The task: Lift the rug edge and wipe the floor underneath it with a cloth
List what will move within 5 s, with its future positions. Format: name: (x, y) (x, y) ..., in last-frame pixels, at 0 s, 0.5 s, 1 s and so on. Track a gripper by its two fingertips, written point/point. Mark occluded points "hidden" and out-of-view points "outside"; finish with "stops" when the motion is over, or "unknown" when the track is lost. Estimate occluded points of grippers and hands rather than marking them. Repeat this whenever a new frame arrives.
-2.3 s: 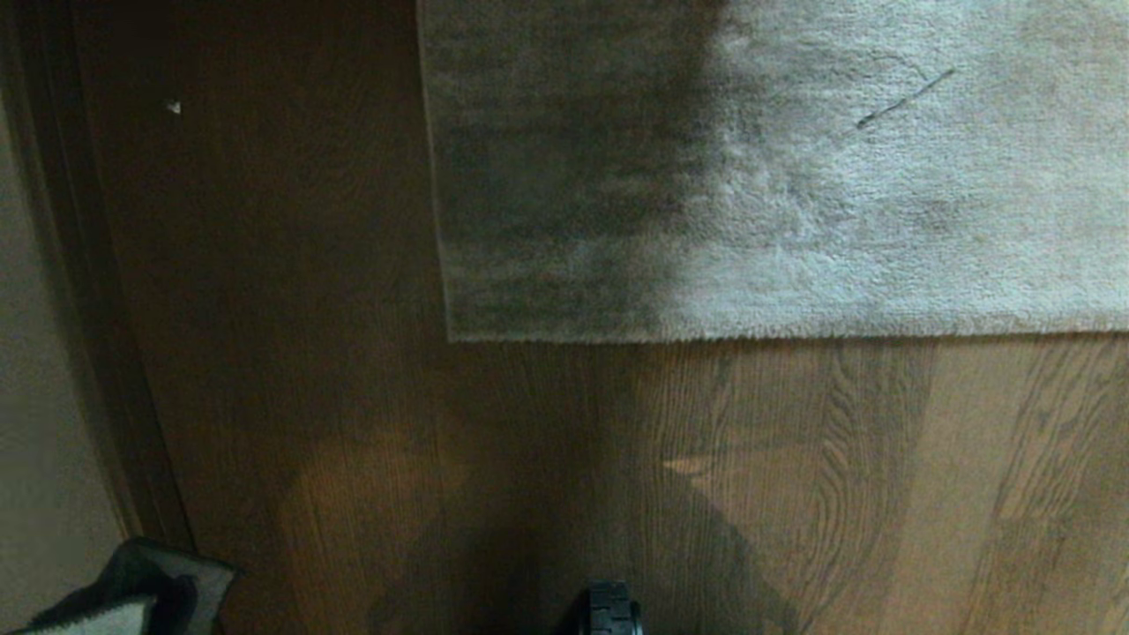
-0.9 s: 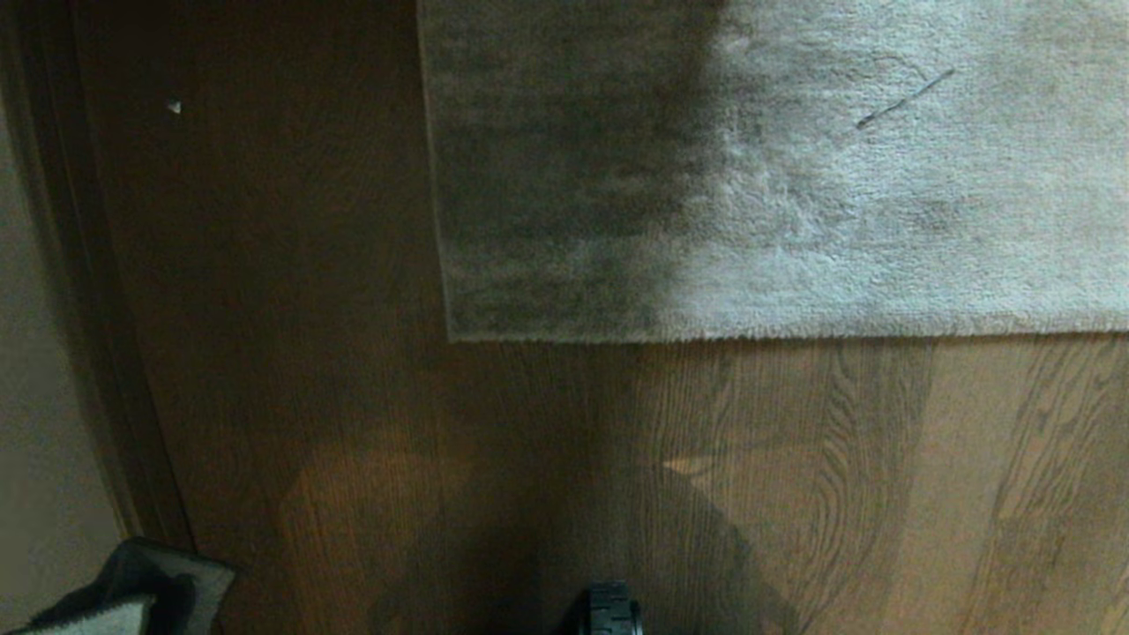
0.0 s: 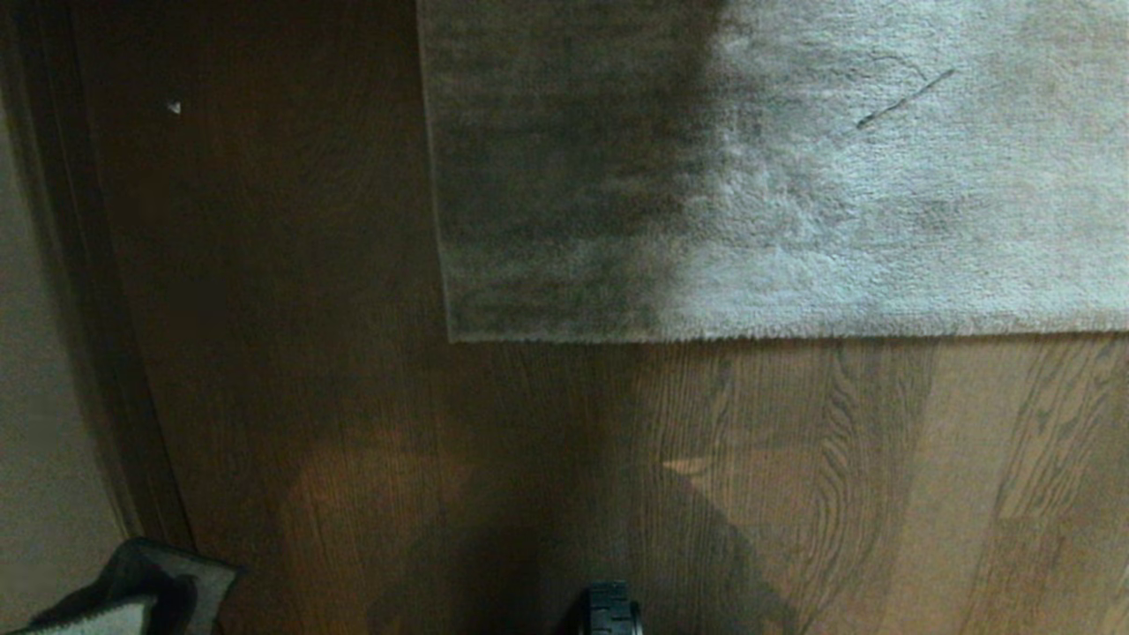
grey and dark green cloth: (138, 603) (136, 600) (145, 564) (199, 486) (223, 440) (248, 394) (281, 358) (312, 337) stops
robot's left gripper: outside outside (58, 624)/(63, 624) (183, 467)/(187, 467) (216, 403)/(220, 403) (218, 401)/(223, 401) (186, 396)/(255, 398) (186, 398)/(276, 397) (160, 418)/(265, 416) (153, 420)/(209, 419) (126, 472)/(129, 472)

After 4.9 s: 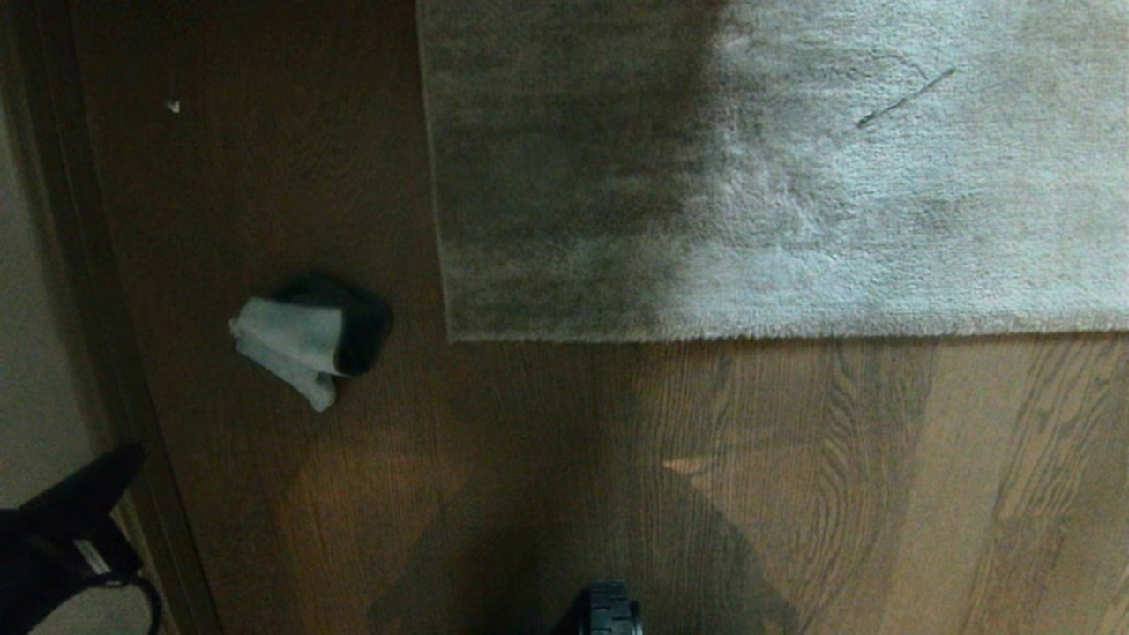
grey and dark green cloth: (312, 337) (312, 337) (312, 337) (312, 337) (312, 337) (312, 337) (329, 349) (350, 366) (367, 384) (380, 404) (393, 423)
robot's left gripper: (136, 456)/(139, 456) (85, 511)/(89, 511) (101, 617)/(105, 617) outside outside stops

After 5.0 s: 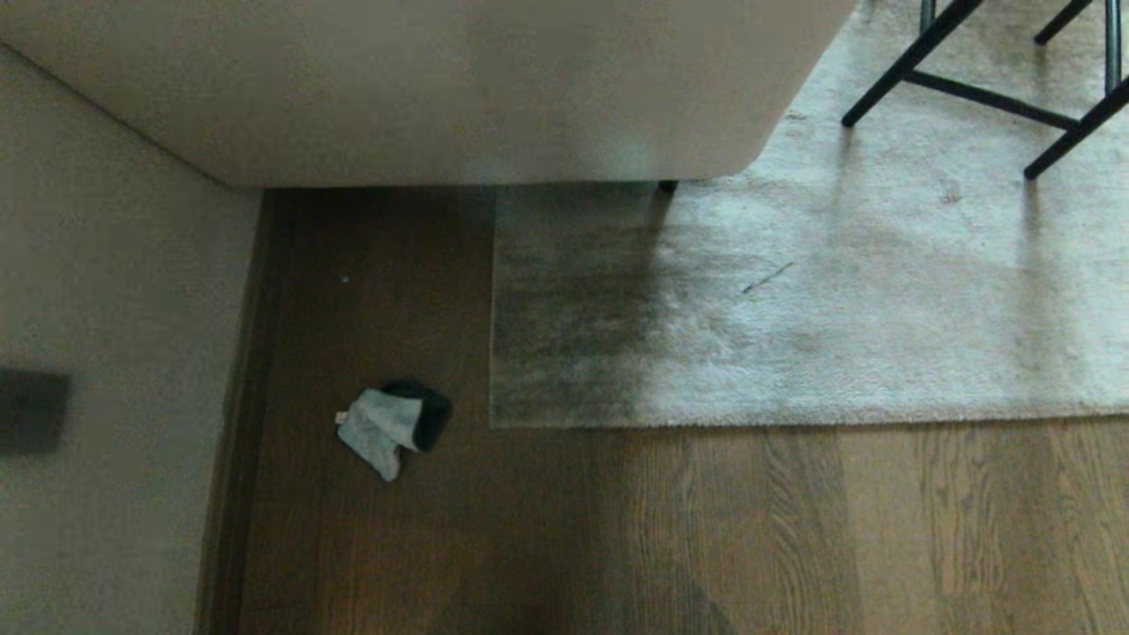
grey and dark green cloth: (393, 423) (401, 444) (408, 466) (413, 490) (417, 515) (420, 540) (422, 563) (422, 569) (422, 572) stops

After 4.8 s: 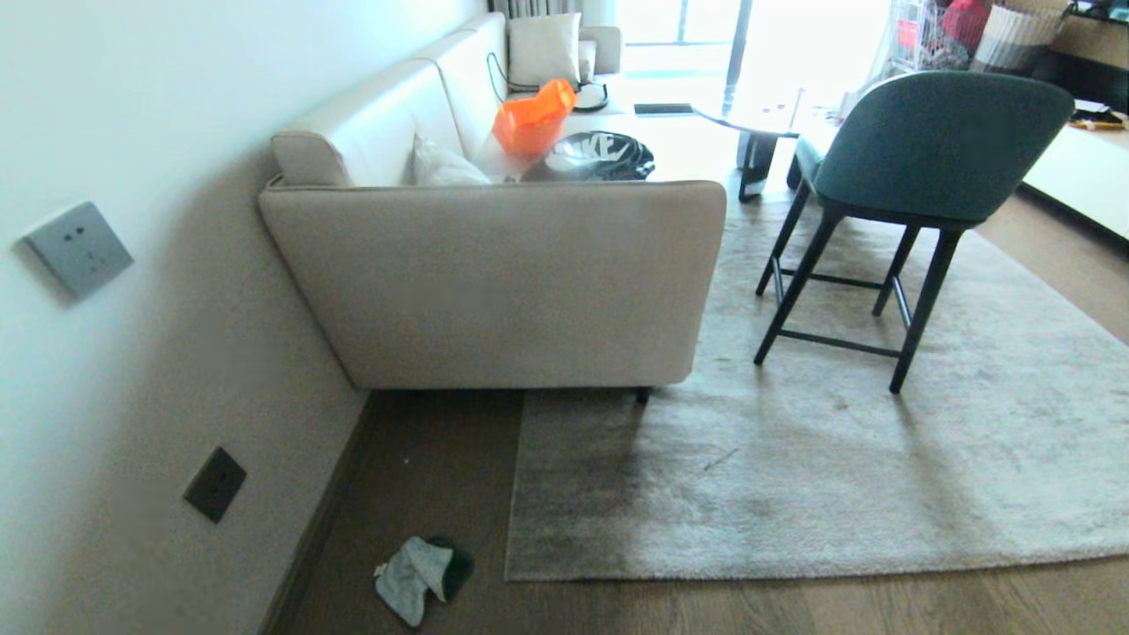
grey and dark green cloth: (422, 575) (427, 584) (433, 594) (439, 603) (447, 613) (452, 619) stops

